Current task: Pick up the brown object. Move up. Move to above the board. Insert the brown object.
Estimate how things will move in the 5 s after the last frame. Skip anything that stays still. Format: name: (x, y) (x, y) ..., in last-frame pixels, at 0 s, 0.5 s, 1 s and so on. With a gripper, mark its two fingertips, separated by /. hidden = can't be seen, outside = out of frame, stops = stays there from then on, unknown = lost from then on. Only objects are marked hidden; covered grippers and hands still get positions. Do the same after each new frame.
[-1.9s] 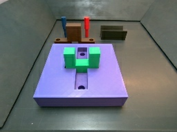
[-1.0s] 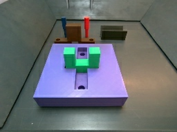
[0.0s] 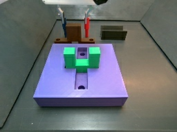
brown T-shaped block with two holes: (74, 35) (74, 35) (73, 35) (73, 35) (72, 36) (72, 35) (71, 32) (69, 19) (67, 6) hidden hidden
gripper: (85, 23)/(64, 22) (82, 27)/(62, 27) (82, 32)/(63, 32) (82, 33)/(63, 34) (76, 33)/(68, 34) (76, 33)/(68, 33) (76, 33)/(67, 33) (76, 31)/(67, 31) (72, 6)/(62, 6) outside outside

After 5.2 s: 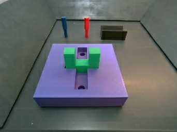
brown T-shaped block with two holes: hidden hidden (81, 11) (81, 15) (81, 23) (81, 32) (82, 38) (80, 44) (80, 50) (82, 57) (81, 60)
gripper: outside outside outside outside (81, 11)/(76, 6) (80, 25)/(81, 19) (81, 29)/(82, 23) (80, 36)/(79, 29) (79, 41)/(79, 34) (81, 49)/(81, 41) (79, 52)/(79, 43)

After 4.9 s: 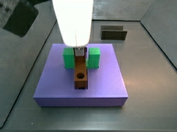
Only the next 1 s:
brown T-shaped block with two holes: (80, 59) (81, 63) (82, 66)
gripper: (79, 50)/(79, 42) (80, 53)/(80, 45) (83, 58)/(83, 49)

